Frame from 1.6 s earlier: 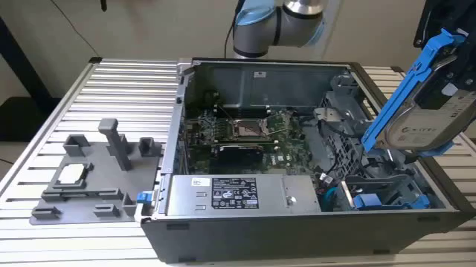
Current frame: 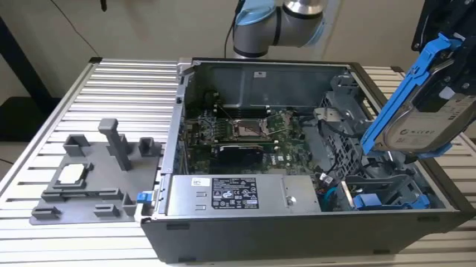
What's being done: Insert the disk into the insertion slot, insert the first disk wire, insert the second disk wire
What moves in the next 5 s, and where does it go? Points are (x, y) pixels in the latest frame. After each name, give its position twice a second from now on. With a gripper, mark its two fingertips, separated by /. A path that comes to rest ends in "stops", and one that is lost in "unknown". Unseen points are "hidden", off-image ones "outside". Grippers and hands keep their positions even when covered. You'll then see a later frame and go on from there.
hard disk in blue caddy: (439, 105) (437, 110) (435, 114) (432, 119) (430, 124) (427, 129) (424, 134) (421, 139) (419, 145) (416, 149) (413, 153)
gripper: (413, 97)/(425, 110) (411, 102)/(423, 115) (410, 107)/(422, 120) (408, 112)/(420, 126) (406, 117)/(417, 131) (403, 122)/(414, 135) (401, 126)/(412, 140) (398, 131)/(409, 145) (396, 135)/(406, 149) (394, 140)/(404, 154) (392, 144)/(402, 157)

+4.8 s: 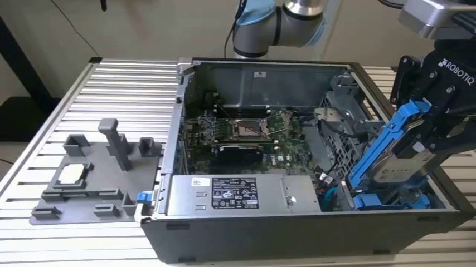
hard disk in blue caddy: (414, 151) (412, 155) (410, 158) (407, 161) (404, 165) (402, 169) (399, 173) (397, 175) (395, 177) (393, 179) (388, 188)
gripper: (393, 142)/(403, 156) (391, 145)/(401, 159) (389, 149)/(399, 163) (386, 153)/(396, 167) (383, 157)/(392, 171) (380, 161)/(389, 175) (378, 165)/(386, 179) (375, 169)/(383, 182) (373, 172)/(381, 185) stops

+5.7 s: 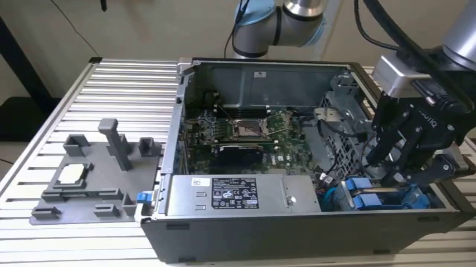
gripper: (374, 163)/(387, 185) (379, 156)/(393, 178) (384, 156)/(399, 178) (392, 155)/(408, 177) (394, 155)/(409, 177) (398, 153)/(414, 174) (404, 152)/(420, 173) (408, 152)/(424, 172) stops

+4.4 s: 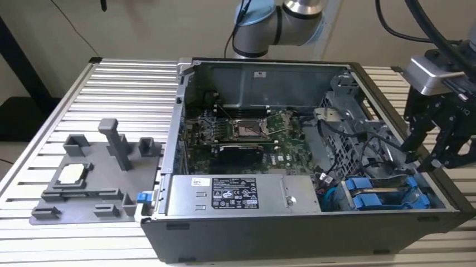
gripper: (409, 150)/(425, 170) (407, 150)/(423, 170) (408, 150)/(423, 169) (407, 150)/(423, 169) (407, 150)/(423, 169) (407, 149)/(424, 169) (406, 149)/(424, 168) (406, 149)/(424, 168) (410, 154)/(419, 164) stops

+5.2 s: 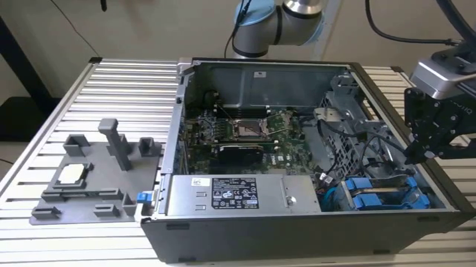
black disk cable: (382, 139) (382, 139) (380, 140) (377, 141) (376, 142) stops
gripper: (412, 156)/(417, 161) (412, 156)/(416, 161) (408, 157)/(413, 161) (404, 157)/(409, 162) (402, 158)/(407, 163) (400, 160)/(404, 164) (398, 161)/(402, 166) (398, 163)/(402, 168) (401, 169)/(405, 174) (403, 172)/(407, 178) (401, 169)/(405, 174)

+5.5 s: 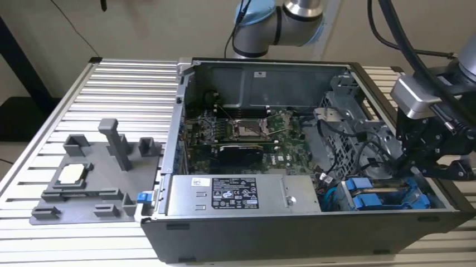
gripper: (401, 170)/(405, 175) (401, 171)/(404, 176) (401, 171)/(404, 177) (399, 172)/(403, 178) (398, 173)/(401, 179) (396, 173)/(400, 178) (396, 173)/(400, 179) (396, 174)/(399, 179) (395, 175)/(399, 180) stops

